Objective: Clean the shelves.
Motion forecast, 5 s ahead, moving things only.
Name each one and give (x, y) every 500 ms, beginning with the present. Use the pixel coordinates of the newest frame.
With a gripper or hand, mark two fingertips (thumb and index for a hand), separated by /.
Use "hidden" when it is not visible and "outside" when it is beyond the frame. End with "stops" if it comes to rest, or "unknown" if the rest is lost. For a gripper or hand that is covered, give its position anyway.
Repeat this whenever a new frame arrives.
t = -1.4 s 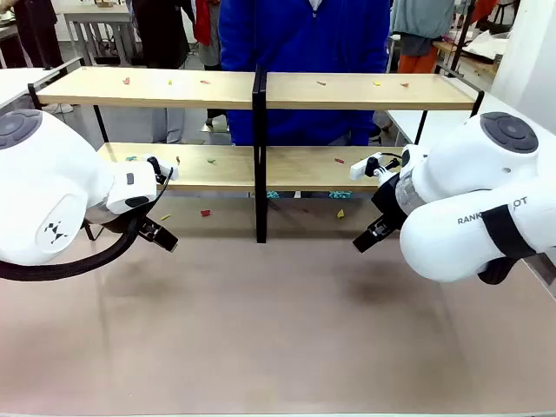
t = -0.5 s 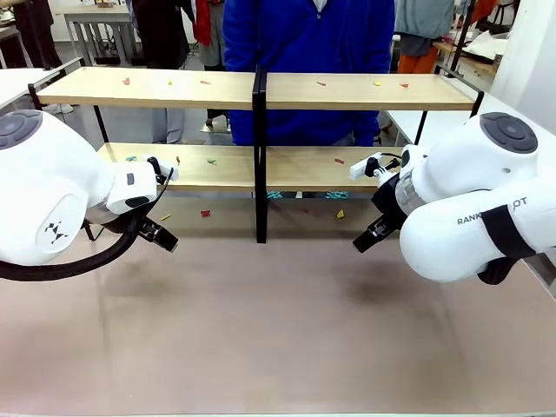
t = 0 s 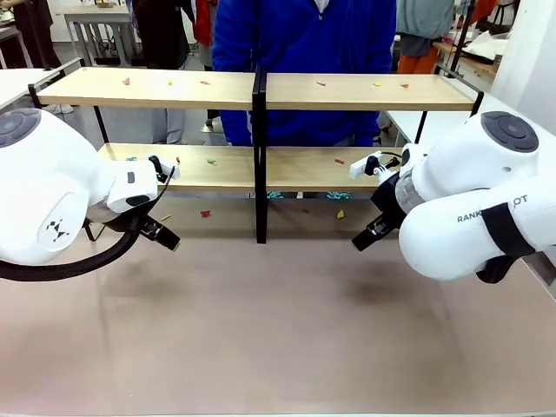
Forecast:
teal microfiber duster: (339, 191) (340, 190) (341, 190) (338, 137) (332, 49) hidden hidden hidden hidden hidden (379, 8)
hand on the right: outside outside (354, 160)/(358, 169) (348, 113)/(348, 122) (338, 35)/(331, 44) (343, 3)/(333, 10) (356, 2)/(348, 6) (370, 0)/(363, 2) (367, 1)/(360, 2) (356, 2)/(348, 9) (349, 4)/(341, 13)
robot's left gripper: (179, 248)/(149, 229) (121, 146)/(90, 123) outside outside outside stops
robot's right gripper: (386, 226)/(357, 246) (437, 133)/(403, 155) (521, 80)/(485, 109) (528, 74)/(490, 102) (530, 71)/(491, 100) (534, 65)/(494, 94) (549, 63)/(506, 79) (550, 75)/(506, 80) stops

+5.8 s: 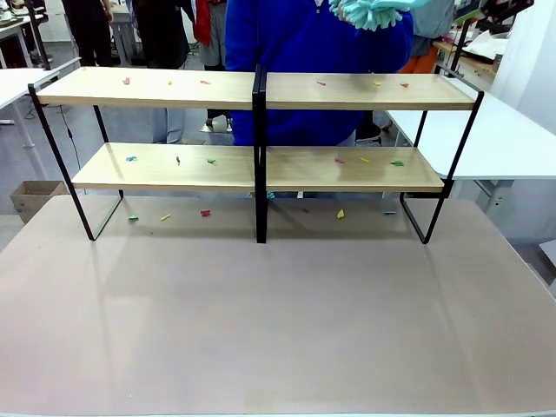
teal microfiber duster: (376, 7) (378, 8) (378, 9) (377, 10) (377, 8) (379, 3) (495, 2) hidden hidden hidden hidden
teal microfiber duster: (264, 191) (265, 191) (265, 191) (266, 191) (269, 191) (275, 191) (269, 193) hidden hidden (295, 185) (311, 169)
hand on the left: outside outside outside outside outside (282, 161)/(275, 169) outside outside outside outside (287, 148)/(279, 155)
hand on the right: (347, 4)/(339, 12) (348, 4)/(339, 12) (349, 4)/(340, 12) outside outside (352, 139)/(354, 152) (358, 178)/(360, 193) (350, 189)/(355, 198) (336, 190)/(340, 199) (319, 178)/(321, 188) (323, 152)/(327, 162)
robot's right gripper: (457, 19)/outside (405, 27)/outside (393, 11)/outside (393, 14)/(390, 2) (394, 15)/(391, 8) outside outside outside outside outside outside

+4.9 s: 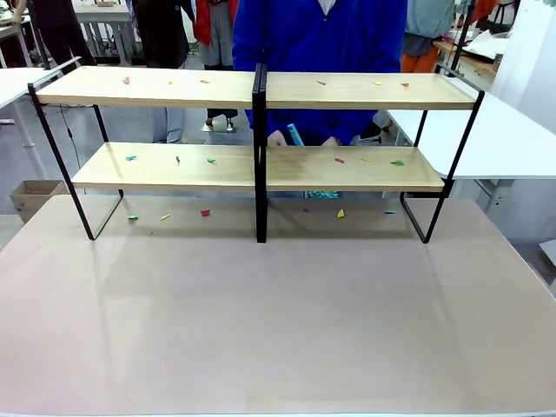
teal microfiber duster: hidden (495, 287) (458, 307) (392, 281) (329, 264) (430, 288) (453, 295) (359, 277) (280, 262) (265, 254) (242, 247)
teal microfiber duster: (313, 169) (303, 166) (260, 122) (225, 96) (232, 126) (210, 124) (186, 124) (160, 126) (134, 129) (106, 137) (91, 136)
blue paper scrap: (131, 158) (131, 158) (131, 158) (131, 158) (131, 158) (131, 158) (131, 158) hidden hidden (92, 224) (92, 224)
red paper scrap: (178, 160) (178, 160) (178, 160) (178, 160) (178, 160) hidden hidden hidden hidden (98, 227) (96, 227)
green paper scrap: (211, 161) (211, 161) (211, 161) (211, 161) (211, 161) hidden hidden hidden hidden (89, 218) (89, 218)
hand on the left: (288, 151)/(280, 159) (281, 135)/(275, 140) (243, 80)/(236, 86) (220, 50)/(213, 57) (239, 83)/(232, 90) (224, 87)/(216, 92) (207, 90)/(199, 94) (189, 92)/(180, 96) (171, 95)/(163, 98) (159, 99)/(151, 103) (155, 99)/(146, 103)
hand on the right: (321, 151)/(325, 162) (331, 156)/(334, 166) (349, 159)/(353, 169) (341, 158)/(346, 169) outside outside (338, 158)/(342, 169) outside outside outside outside
robot's right gripper: outside outside outside (437, 276)/(434, 281) (349, 274)/(344, 277) outside/(554, 310) outside (395, 285)/(390, 287) (325, 281)/(319, 283) (293, 278)/(286, 279) (257, 271)/(251, 271)

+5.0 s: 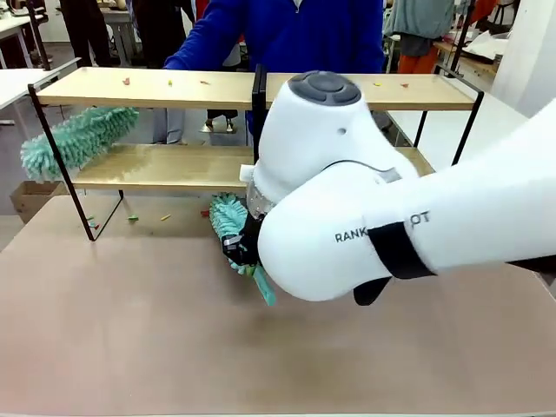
teal microfiber duster: (242, 247) (237, 246) (232, 232) (222, 226) (201, 228) (177, 229) (167, 234) (158, 247) (151, 292) (196, 287) (255, 268)
teal microfiber duster: (91, 136) (180, 128) (228, 132) hidden hidden hidden hidden (259, 33) (229, 38) (195, 41) (160, 43)
pink paper scrap: (126, 81) (126, 81) (126, 81) (126, 81) (126, 81) (126, 81) (126, 81) (126, 81) (126, 81) (119, 82) (110, 83)
yellow paper scrap: (170, 83) (170, 83) (170, 83) (170, 83) (170, 83) (170, 83) (170, 83) (170, 83) (170, 83) (150, 83) (124, 84)
red paper scrap: (205, 83) (205, 83) (205, 83) (205, 83) (205, 83) (205, 83) (205, 83) (205, 83) (205, 83) (172, 83) (130, 85)
green paper scrap: (133, 218) (133, 218) (133, 218) (133, 218) (133, 218) (133, 218) (122, 228) (106, 253) (72, 338) (65, 355) (65, 355)
thin yellow paper strip: (165, 217) (165, 217) (165, 217) (165, 217) (163, 218) (156, 219) hidden hidden (52, 356) stops
red paper scrap: (205, 213) (205, 213) (205, 213) (205, 213) hidden hidden hidden hidden (80, 355) stops
hand on the left: (155, 99)/(146, 103) (207, 104)/(199, 108) (228, 118)/(218, 123) outside outside outside outside (230, 17)/(226, 29) (217, 9)/(208, 22) (196, 8)/(184, 18) (172, 9)/(159, 14)
robot's right gripper: (257, 271)/(251, 271) (252, 274)/(246, 274) (248, 249)/(242, 249) (231, 250)/(226, 250) (210, 252)/(204, 252) (192, 254)/(186, 254) (183, 253)/(177, 254) (190, 261)/(185, 262) (212, 300)/(210, 303) (254, 274)/(251, 277) (321, 295)/(317, 297)

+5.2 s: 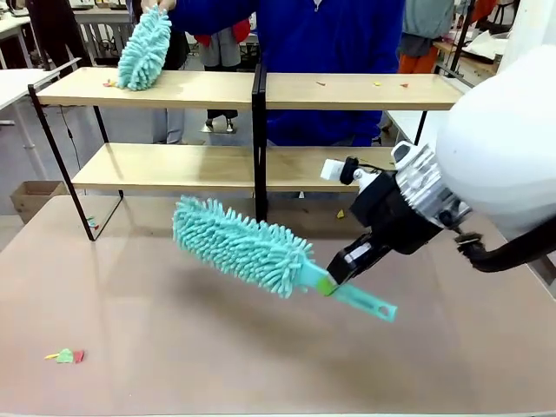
teal microfiber duster: (278, 261) (280, 255) (452, 109) hidden hidden hidden hidden (440, 65) (408, 78) (376, 60) (375, 66)
teal microfiber duster: (146, 43) (126, 45) (97, 45) (99, 47) (104, 30) (167, 17) hidden hidden hidden (245, 166) (266, 120)
pink paper scrap: (107, 83) (83, 83) hidden (69, 239) stops
yellow paper scrap: (114, 84) (89, 82) hidden (100, 224) stops
red paper scrap: (114, 85) (89, 84) hidden (58, 241) stops
hand on the left: (162, 10)/(149, 12) (148, 11)/(135, 10) (139, 19)/(131, 17) (143, 23)/(135, 21) (148, 19)/(140, 17) (171, 33)/(159, 35) outside outside (233, 186)/(228, 191) (237, 143)/(230, 150) (249, 82)/(241, 87)
hand on the right: outside outside outside outside outside outside outside outside (333, 184)/(338, 191) (337, 160)/(341, 170) (341, 156)/(345, 167)
robot's right gripper: (326, 289)/(322, 290) (342, 282)/(339, 283) (532, 185)/(535, 185) outside outside outside outside (470, 110)/(466, 112) (457, 108)/(452, 109) (416, 73)/(410, 73) (407, 82)/(401, 83)

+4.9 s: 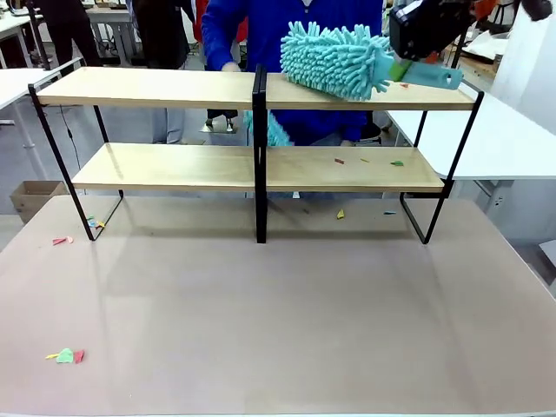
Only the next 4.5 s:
teal microfiber duster: (365, 66) (415, 68) (478, 75) (526, 28) (512, 17) (498, 6) hidden hidden (540, 7) (539, 9)
teal microfiber duster: (263, 120) (278, 122) (283, 130) (293, 132) (339, 135) (384, 138) (367, 136) (334, 133) hidden hidden
orange-red paper scrap: (405, 85) hidden hidden (468, 235) stops
red paper scrap: (339, 161) (339, 161) (339, 161) (339, 161) hidden hidden hidden (439, 218) stops
yellow paper scrap: (365, 160) (365, 160) (365, 160) (365, 160) hidden hidden hidden (442, 226) stops
green paper scrap: (397, 162) (397, 162) (397, 162) (397, 162) hidden hidden hidden (442, 228) stops
hand on the left: (242, 83)/(235, 89) (275, 76)/(267, 82) (290, 95)/(282, 100) (300, 98)/(292, 103) (332, 105)/(324, 109) (364, 112)/(357, 115) (340, 117)/(332, 121) (303, 123)/(293, 128) outside outside
hand on the right: (339, 156)/(343, 167) (350, 155)/(354, 166) (354, 155)/(358, 166) (355, 155)/(360, 166) outside outside outside outside (362, 189)/(367, 196) (364, 190)/(368, 197)
robot's right gripper: (404, 79)/(398, 79) (450, 79)/(443, 79) (516, 88)/(507, 88) (554, 45)/(545, 46) (532, 56)/(523, 56) (553, 17)/(549, 13) outside outside outside outside

